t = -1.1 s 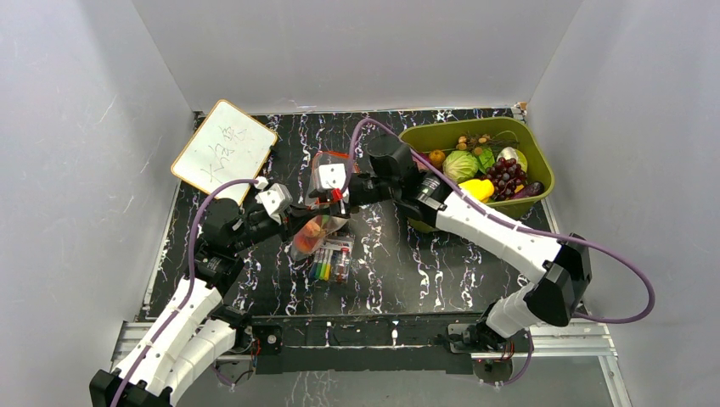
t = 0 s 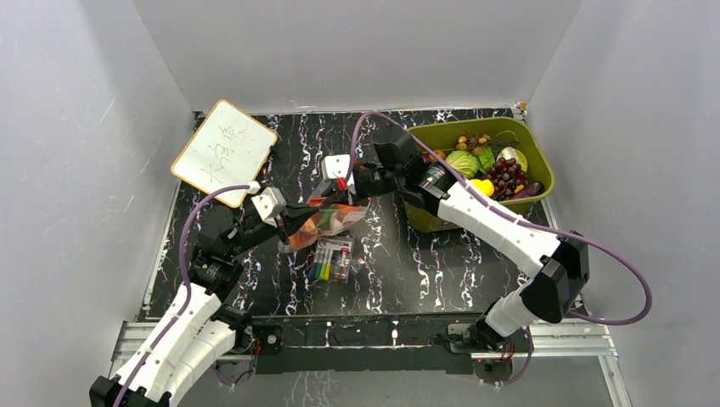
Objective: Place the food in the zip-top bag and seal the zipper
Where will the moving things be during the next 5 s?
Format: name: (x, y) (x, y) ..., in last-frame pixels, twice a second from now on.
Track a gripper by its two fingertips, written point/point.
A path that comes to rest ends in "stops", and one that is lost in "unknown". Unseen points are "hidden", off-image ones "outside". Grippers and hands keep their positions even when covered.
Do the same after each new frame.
clear zip-top bag of food: (325, 219) (335, 219) (337, 223) (346, 221) (344, 223) (339, 222) (330, 217) stops
robot's left gripper: (318, 208)/(318, 208) (313, 203)/(313, 203) (311, 198)/(311, 198) (317, 190)/(325, 199) (326, 198)/(326, 198) (314, 193)/(314, 193) (301, 187)/(301, 187) (292, 185)/(292, 185) (283, 184)/(283, 184) (278, 188)/(278, 188) (278, 192)/(278, 192)
robot's right gripper: (322, 199)/(322, 198) (332, 198)/(332, 197) (342, 191)/(342, 190) (343, 191)/(343, 190) (342, 193)/(342, 192) (344, 192)/(344, 191) (351, 186)/(351, 185) (357, 185)/(357, 184) (371, 181)/(372, 180) (380, 186)/(380, 185) (377, 186)/(378, 185)

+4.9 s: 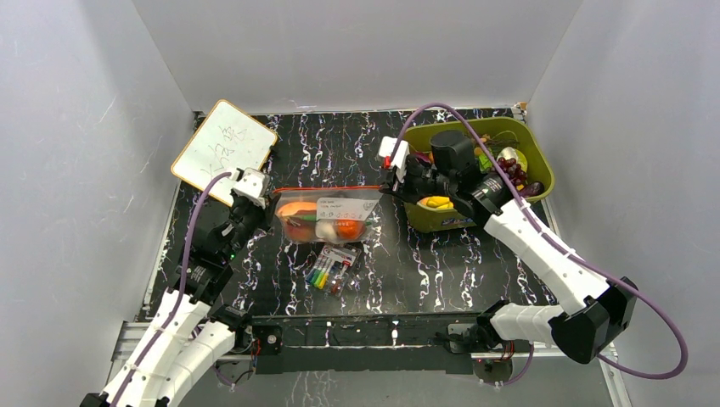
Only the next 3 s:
clear zip-top bag of food: (326, 215) (326, 209) (327, 198) (327, 188) stops
robot's left gripper: (278, 192)/(278, 192) (279, 188)/(280, 188) (283, 160)/(289, 161) (270, 153)/(302, 159) (265, 168)/(298, 171) (261, 165)/(293, 164) (260, 179)/(291, 179)
robot's right gripper: (380, 187)/(380, 186) (372, 177)/(372, 176) (369, 150)/(369, 150) (367, 146)/(370, 142) (361, 151)/(384, 129) (381, 153)/(411, 142) (397, 174)/(425, 169)

